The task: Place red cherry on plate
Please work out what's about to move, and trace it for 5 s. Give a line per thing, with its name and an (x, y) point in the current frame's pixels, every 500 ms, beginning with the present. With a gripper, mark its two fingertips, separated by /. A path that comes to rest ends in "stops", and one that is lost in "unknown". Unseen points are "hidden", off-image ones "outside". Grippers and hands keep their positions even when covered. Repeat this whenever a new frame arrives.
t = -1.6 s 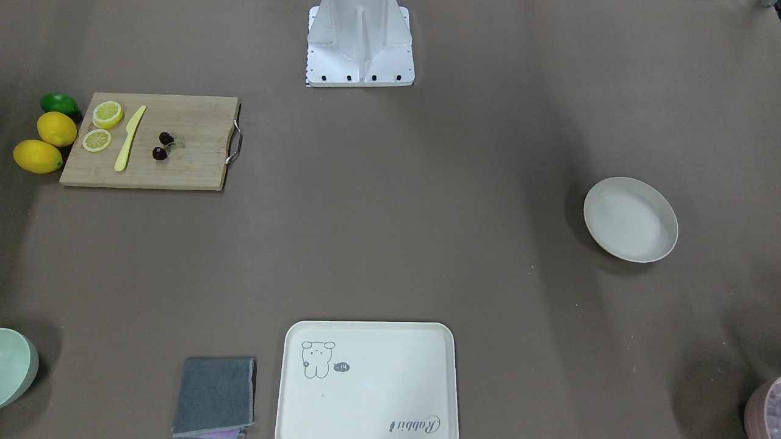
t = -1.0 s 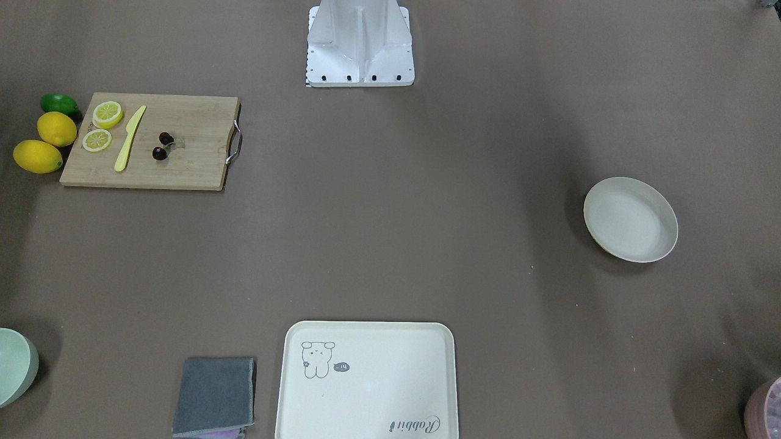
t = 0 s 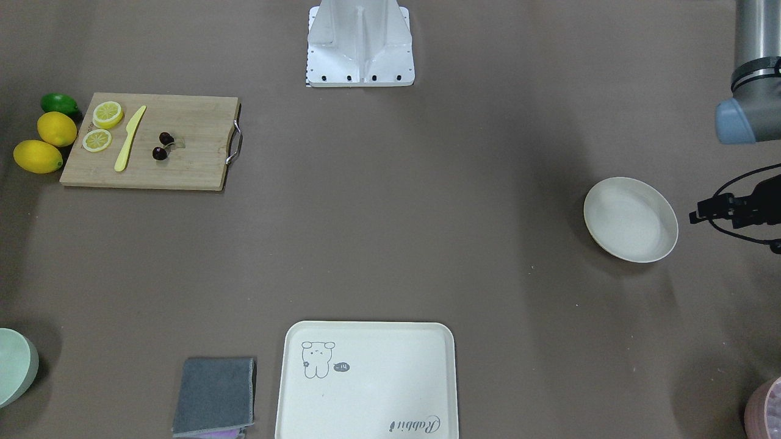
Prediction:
round cream plate: (631, 220) (631, 220) (631, 220) (629, 223) (626, 227) (619, 233) (586, 251) (497, 242) (411, 226) (375, 221) (358, 219)
robot's left gripper: (734, 224)/(693, 219) (703, 231)/(667, 226) (693, 232)/(664, 228) (684, 229)/(663, 227) (670, 228)/(668, 228) (666, 230)/(664, 230) (641, 239)/(640, 239) (543, 224)/(541, 225) (452, 206)/(450, 207) (401, 195)/(399, 195) (396, 197)/(388, 199)

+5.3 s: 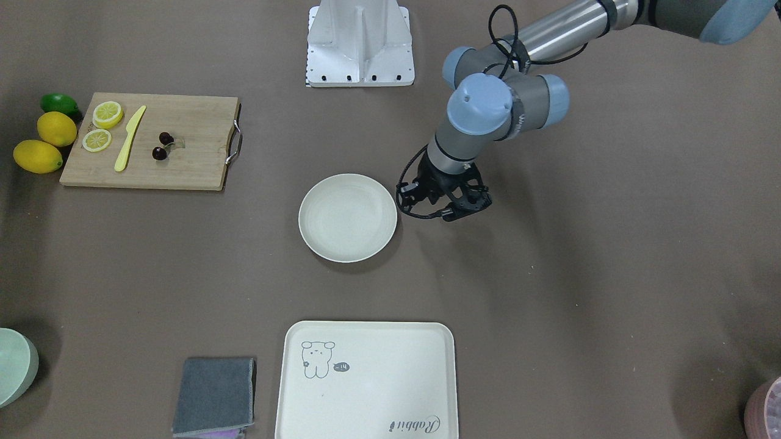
pair of dark red cherries: (165, 146) (165, 146) (165, 146) (165, 146) (165, 146) (165, 146) (165, 146) (165, 146) (165, 146) (169, 148) (190, 159)
robot's left gripper: (430, 202)/(409, 209) (590, 232)/(549, 237) (732, 235)/(685, 231) outside/(775, 206) outside outside outside stops
robot's right gripper: outside outside outside outside outside (62, 151)/(13, 151) (126, 152)/(83, 150) (164, 155)/(124, 151) (174, 158)/(138, 154) (174, 159)/(155, 156) (186, 163)/(178, 162)

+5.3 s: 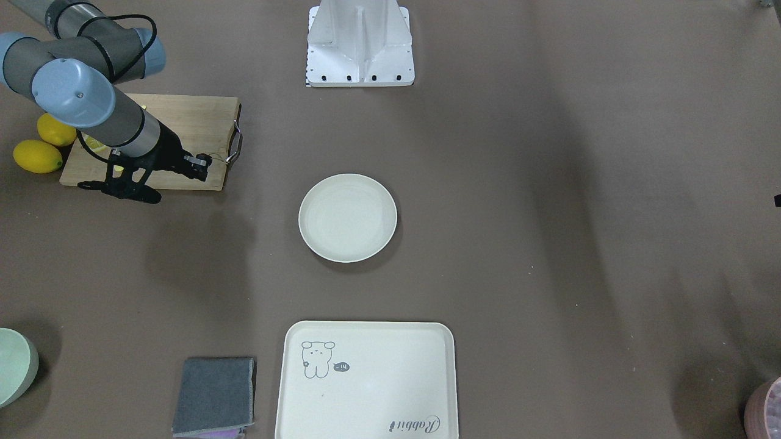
pair of dark red cherries: (201, 165) (263, 191) (296, 199) (324, 203) (351, 207) stops
robot's left gripper: outside/(779, 202) outside/(777, 203) outside/(777, 203) outside/(777, 204) outside/(775, 204) outside/(775, 205) outside/(775, 206) outside/(775, 207) outside outside outside
robot's right gripper: (206, 177)/(197, 176) (262, 211)/(252, 208) (336, 210)/(326, 207) (352, 212)/(338, 207) (329, 217)/(292, 206) (208, 225)/(163, 217) (73, 218)/(22, 216) outside outside outside outside

